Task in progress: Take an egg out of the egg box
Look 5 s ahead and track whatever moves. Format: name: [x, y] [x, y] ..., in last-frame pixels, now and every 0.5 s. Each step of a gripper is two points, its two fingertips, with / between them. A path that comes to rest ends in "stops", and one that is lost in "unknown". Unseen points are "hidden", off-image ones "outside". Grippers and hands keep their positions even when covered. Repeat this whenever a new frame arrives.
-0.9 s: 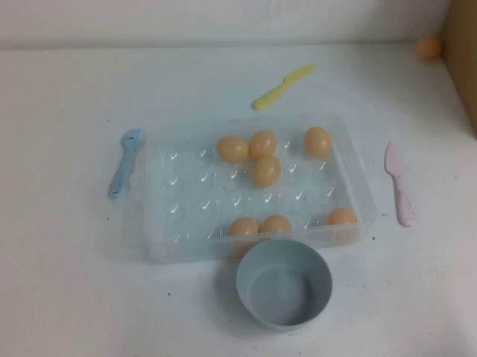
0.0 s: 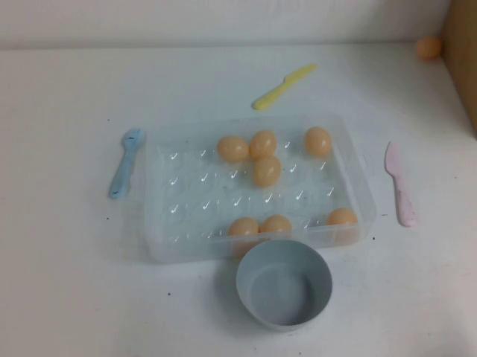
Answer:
tan egg: [244, 231] [244, 231] [244, 231] [244, 231] [244, 231] [244, 231] [244, 231] [244, 231] [243, 231] [243, 232] [250, 207]
robot's left gripper: outside outside outside outside [47, 213]/[47, 213] [140, 189]/[140, 189] [210, 200]/[210, 200] [217, 206]/[240, 225] [226, 215]/[249, 233] [231, 222]/[251, 237] [235, 194]/[251, 208]

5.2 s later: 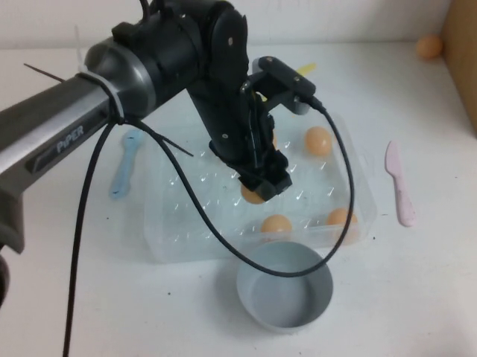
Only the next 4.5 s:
tan egg: [256, 190] [271, 241] [281, 271] stops
robot's left gripper: [251, 174]/[268, 192] [280, 251]/[295, 274] [277, 248]/[298, 280] [271, 220]/[274, 223] [237, 187]/[237, 187] [128, 209]/[129, 209] [62, 266]/[62, 266] outside outside outside

